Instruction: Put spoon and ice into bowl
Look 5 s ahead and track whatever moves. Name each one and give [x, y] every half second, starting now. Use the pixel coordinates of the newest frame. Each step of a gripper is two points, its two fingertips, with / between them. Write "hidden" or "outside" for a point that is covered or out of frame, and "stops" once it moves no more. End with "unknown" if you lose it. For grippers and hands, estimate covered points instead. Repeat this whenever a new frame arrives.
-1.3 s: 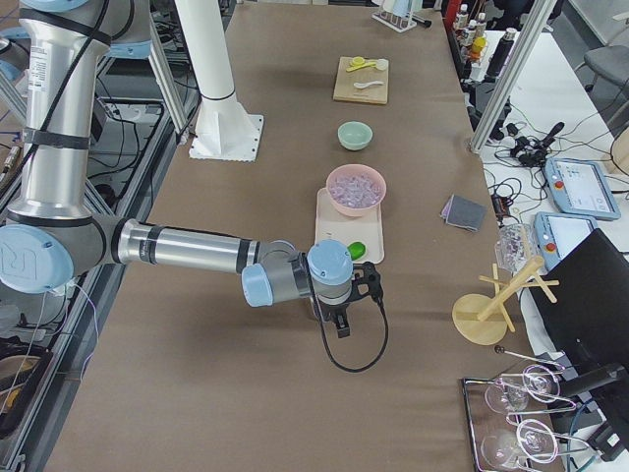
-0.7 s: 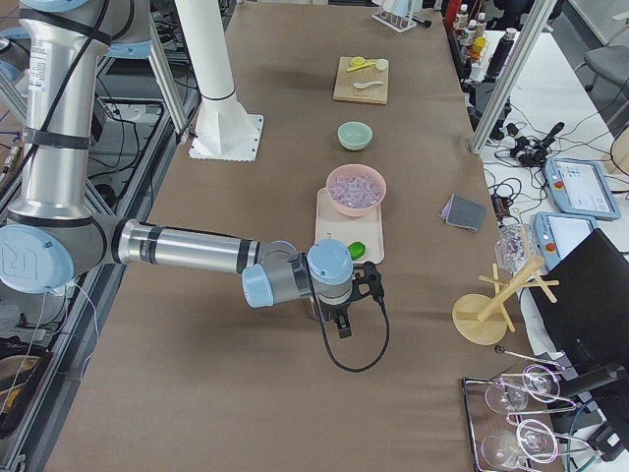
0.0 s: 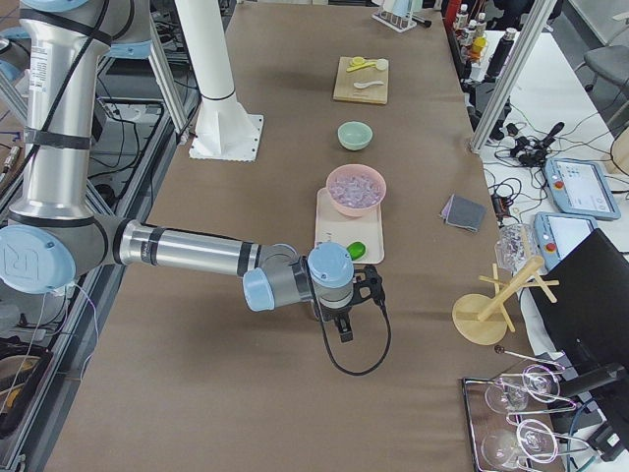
white spoon: [368, 85] [368, 85] [368, 85] [368, 85] [368, 85] [368, 85] [370, 85] [375, 86] [372, 104] [365, 118] [364, 125]
left gripper: [343, 341]/[351, 339] [346, 339]/[354, 337] [348, 306]/[356, 304] [351, 268]/[358, 266] [354, 237]/[361, 235] [358, 216]/[364, 214] [359, 203]/[365, 202] [358, 201]/[364, 200] [353, 197]/[359, 196] stops
right gripper: outside outside outside outside [369, 64]/[369, 68] [367, 76]/[367, 81] [368, 84]/[368, 89] [373, 86]/[373, 90] [367, 103]/[367, 107] [361, 112]/[361, 116] [365, 103]/[365, 107]

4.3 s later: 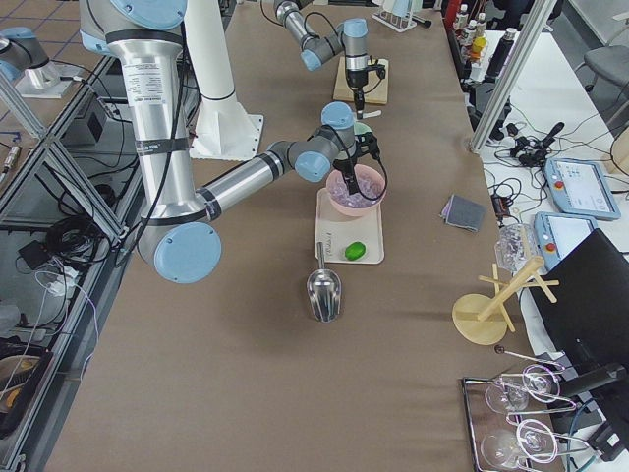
white spoon: [366, 115] [364, 122] [363, 129] [363, 133] [363, 133] hidden [363, 133] stops
clear ice cube: [355, 192] [355, 192] [355, 192] [355, 192] [357, 184] [361, 162] [356, 134] [346, 127] [347, 131] [348, 134] [349, 138]
left gripper: [350, 194]/[357, 193] [351, 193]/[358, 192] [351, 192]/[358, 191] [352, 193]/[359, 192] [354, 186]/[361, 185] [358, 163]/[364, 162] [353, 135]/[359, 134] [343, 129]/[349, 129] [356, 173]/[363, 173] [368, 218]/[376, 217] [380, 263]/[389, 262]
right gripper: [360, 115]/[360, 119] [363, 106]/[363, 110] [367, 97]/[367, 102] [371, 87]/[371, 92] [377, 68]/[377, 73] [381, 43]/[381, 47] [377, 31]/[377, 35] [371, 27]/[371, 30] outside outside outside

